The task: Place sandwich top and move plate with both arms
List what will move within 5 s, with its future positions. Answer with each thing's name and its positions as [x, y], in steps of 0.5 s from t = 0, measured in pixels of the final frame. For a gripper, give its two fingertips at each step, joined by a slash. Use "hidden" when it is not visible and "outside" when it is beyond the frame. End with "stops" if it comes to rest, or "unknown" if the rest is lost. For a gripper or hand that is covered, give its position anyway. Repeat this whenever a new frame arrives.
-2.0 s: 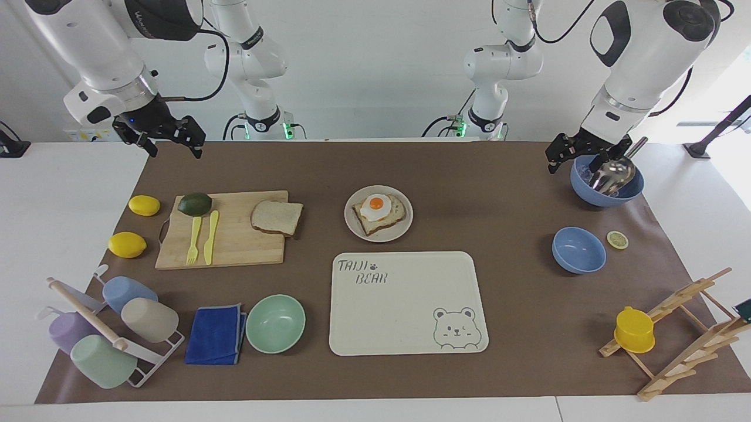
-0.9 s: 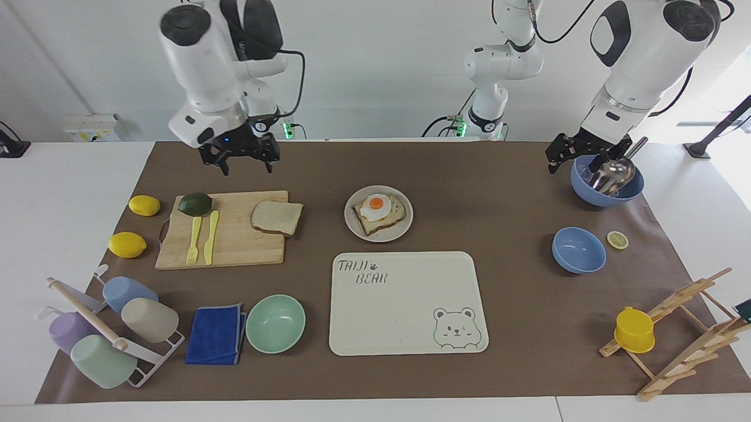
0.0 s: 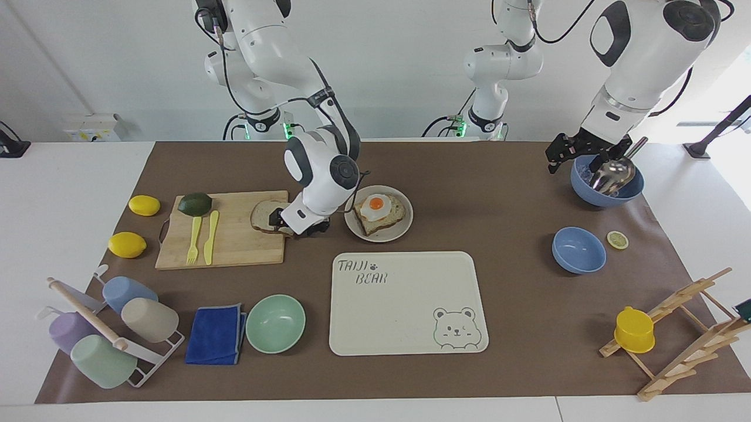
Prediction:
plain bread slice: [277, 217] [275, 217] [271, 217] [290, 214] [336, 207] [366, 204] [372, 208] stops
robot's left gripper: [555, 170]/[593, 169] [555, 170]/[593, 169] [555, 170]/[593, 169] [555, 170]/[593, 169] [555, 170]/[593, 169] [555, 170]/[593, 169] [552, 170]/[591, 169] [520, 177]/[557, 177] [432, 202]/[463, 201] [403, 217]/[431, 217] [405, 220]/[426, 219]
robot's right gripper: [275, 228]/[306, 232] [273, 225]/[303, 226] [277, 224]/[296, 225] [289, 220]/[293, 221] [364, 197]/[366, 197] [383, 200]/[386, 200] [382, 199]/[407, 196] [308, 190]/[346, 191] [239, 167]/[280, 167] [196, 155]/[237, 153] [188, 154]/[230, 153]

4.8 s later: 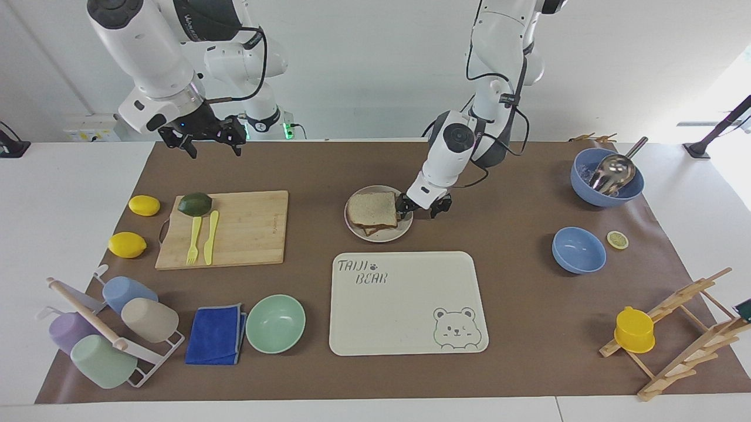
plain bread slice: [372, 209] [371, 210] [374, 214] [387, 229] [401, 262] [411, 287] [411, 292] stops
round white plate: [378, 213] [378, 214] [382, 216] [395, 229] [409, 261] [419, 287] [418, 293] stops
bread slice with fried egg: [379, 212] [378, 214] [381, 217] [394, 231] [408, 263] [417, 289] [417, 294] stops
robot's left gripper: [404, 220]/[429, 219] [405, 218]/[415, 218] [409, 218]/[411, 218] [437, 225]/[439, 225] [449, 270]/[450, 270] [456, 290]/[458, 290] [455, 291]/[458, 292] [467, 279]/[494, 281] [532, 223]/[568, 224] [556, 172]/[595, 170] [554, 170]/[592, 168]
robot's right gripper: [191, 155]/[232, 153] [180, 154]/[222, 153] stops

